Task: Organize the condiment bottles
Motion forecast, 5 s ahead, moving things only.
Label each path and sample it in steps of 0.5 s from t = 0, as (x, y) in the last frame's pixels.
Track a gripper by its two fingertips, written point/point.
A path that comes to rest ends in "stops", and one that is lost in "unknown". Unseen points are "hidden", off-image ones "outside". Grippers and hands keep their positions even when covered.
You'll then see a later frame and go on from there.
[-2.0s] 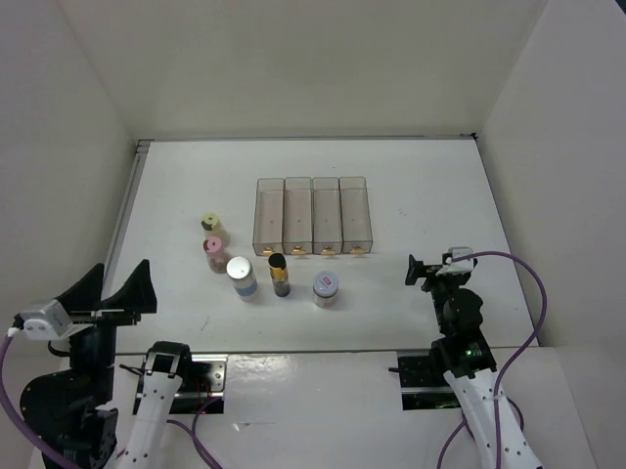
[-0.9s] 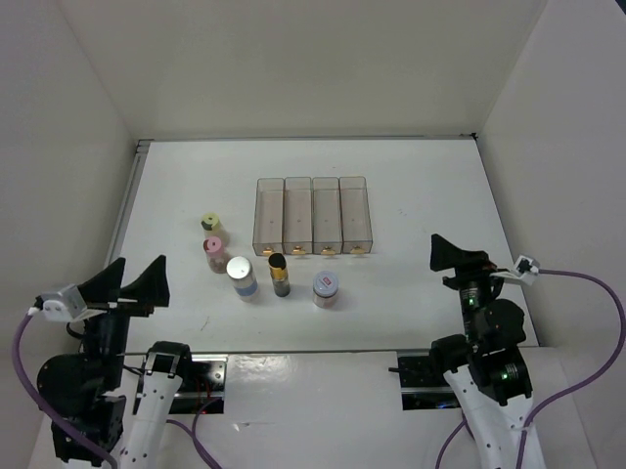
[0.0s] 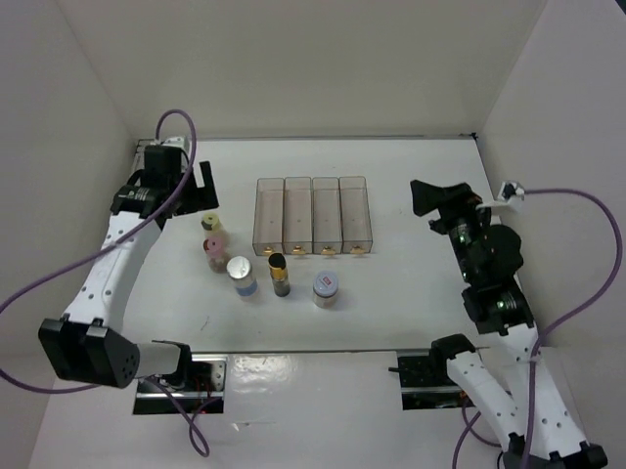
yellow-capped spice bottle: (214, 229) (214, 229) (214, 229) (214, 229) (216, 217) (222, 182) (250, 182) (264, 186) (270, 192) (269, 197) (269, 197)
robot's left gripper: (178, 206)/(214, 200) (187, 219)/(221, 213) (191, 221)/(222, 216) (195, 226)/(220, 222) (200, 226)/(218, 223) (207, 178)/(227, 177) (239, 173)/(257, 174) (257, 175)/(274, 177) (259, 182)/(276, 185) (258, 188)/(276, 191) (252, 182)/(282, 186)
robot's right gripper: (414, 180)/(436, 194) (387, 182)/(420, 191) (386, 187)/(419, 194) (384, 182)/(418, 188) (383, 182)/(417, 188) (385, 178)/(419, 185) stops

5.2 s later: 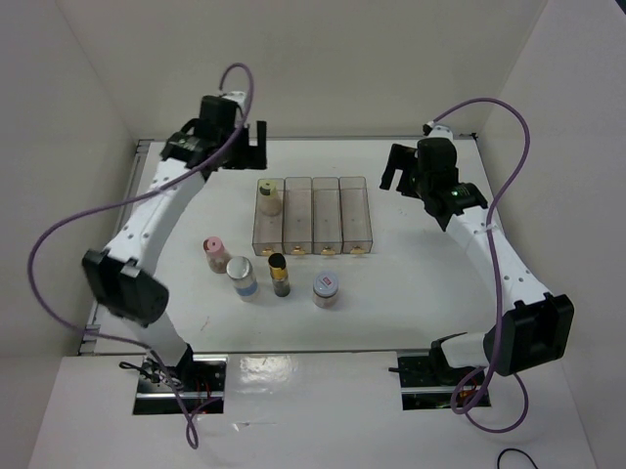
pink-capped spice bottle: (216, 254) (216, 254) (216, 254) (216, 254) (223, 247) (242, 227) (261, 208) (265, 212) (267, 216) stops
robot's left gripper: (230, 160)/(264, 161) (190, 241)/(224, 234) (196, 243)/(227, 236) (201, 247)/(224, 242) (202, 230)/(221, 227) (227, 195)/(247, 194) (250, 200)/(268, 201) (254, 204)/(272, 205) (257, 208)/(275, 209) (252, 212)/(278, 214) (229, 194)/(264, 196)

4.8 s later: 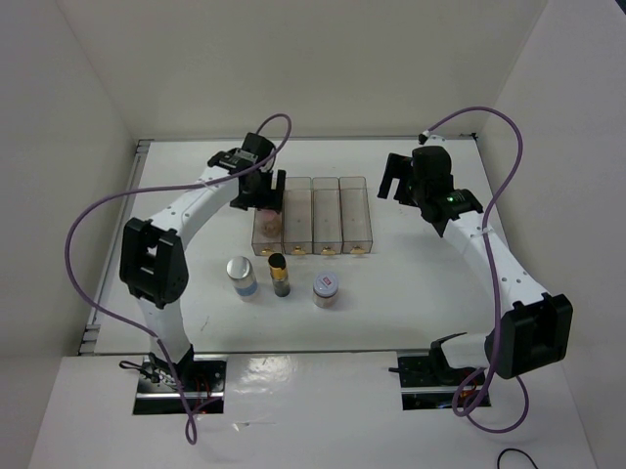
silver-capped bottle with blue label: (243, 278) (243, 278) (243, 278) (243, 278) (243, 278) (243, 278) (243, 277) (242, 250) (253, 213) (278, 189) (292, 184)
robot's left gripper: (248, 208)/(277, 210) (210, 227)/(246, 226) (216, 258)/(251, 258) (223, 261)/(256, 264) (223, 264)/(256, 268) (225, 267)/(254, 271) (227, 267)/(251, 270) (224, 239)/(251, 241) (236, 186)/(263, 189) (265, 169)/(289, 175) (282, 167)/(305, 173)

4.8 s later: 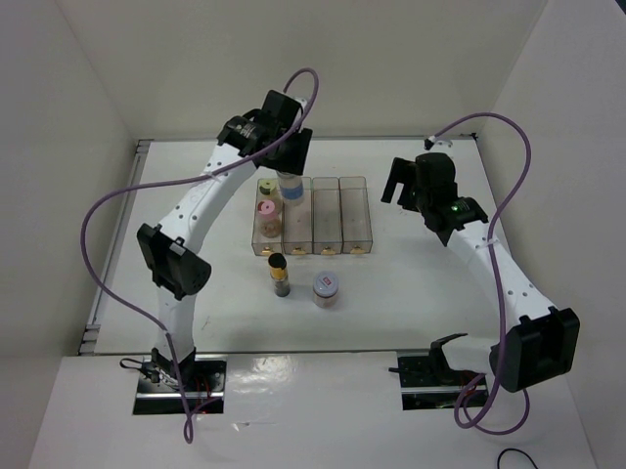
silver-capped bottle with blue label: (290, 182) (296, 187) (297, 195) stops
black and gold pepper grinder: (280, 275) (280, 275) (280, 275) (280, 275) (280, 275) (280, 275) (280, 275) (280, 275) (285, 266) (330, 218) (356, 192)
robot's left gripper: (278, 164)/(301, 170) (285, 172)/(307, 178) (285, 182)/(306, 188) (288, 182)/(310, 187) (271, 168)/(304, 175) (203, 173)/(239, 170) (189, 184)/(225, 180) (187, 187)/(223, 182) (186, 189)/(221, 184) (188, 194)/(223, 190) (185, 208)/(218, 199)
robot's right gripper: (387, 189)/(421, 197) (387, 192)/(420, 200) (381, 196)/(414, 203) (358, 206)/(391, 204) (312, 234)/(340, 217) (274, 278)/(299, 254) (268, 276)/(294, 253) (265, 269)/(281, 255) (271, 265)/(284, 254) (324, 191)/(343, 186) (356, 172)/(374, 171)

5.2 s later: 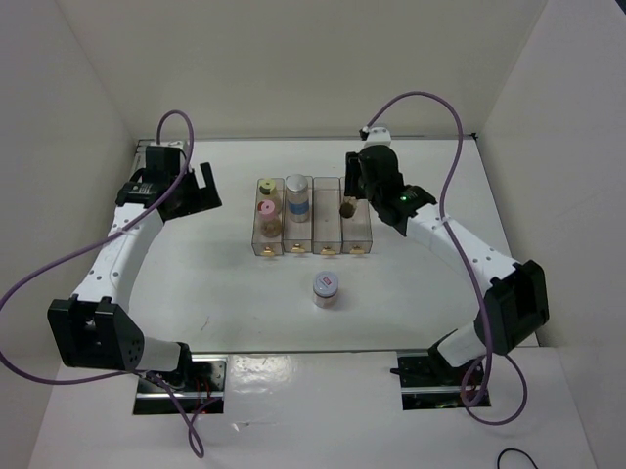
black and gold pepper grinder: (352, 194) (339, 184) (332, 193) (330, 198) stops
robot's left gripper: (186, 211)/(219, 202) (184, 211)/(217, 201) (186, 210)/(218, 200) (188, 210)/(220, 201) (188, 210)/(220, 201) (190, 213)/(221, 204) (191, 216)/(222, 207) (192, 233)/(223, 223) (189, 232)/(220, 222) (186, 237)/(217, 226) (183, 238)/(215, 226)
robot's right gripper: (348, 178)/(364, 178) (334, 167)/(350, 166) (325, 179)/(341, 176) (322, 185)/(337, 183) (315, 187)/(336, 183) (316, 178)/(350, 177) (333, 212)/(366, 213) (315, 258)/(348, 253) (311, 278)/(343, 268) (311, 282)/(343, 272) (310, 285)/(340, 276)

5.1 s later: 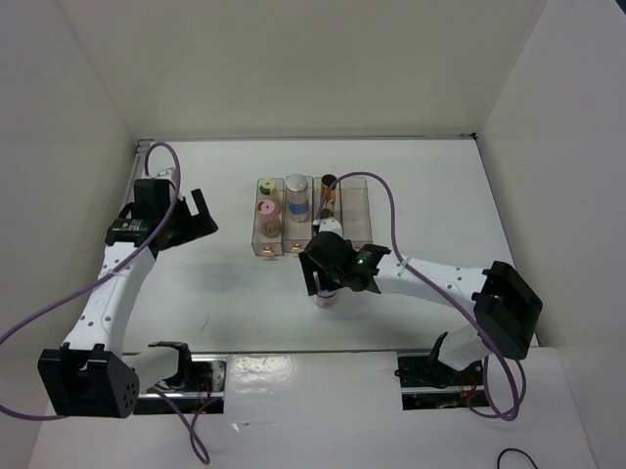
short jar with grey lid: (326, 289) (326, 290) (327, 291) (332, 263) (346, 229) (361, 195) (358, 200) (356, 204) stops
robot's right gripper: (310, 285)/(339, 276) (309, 289)/(335, 281) (313, 287)/(337, 280) (322, 239)/(348, 235) (369, 186)/(395, 187) (354, 184)/(378, 184) (348, 190)/(371, 190) (347, 193)/(369, 193) (346, 198)/(368, 197) (343, 198)/(371, 197) (345, 187)/(377, 187)

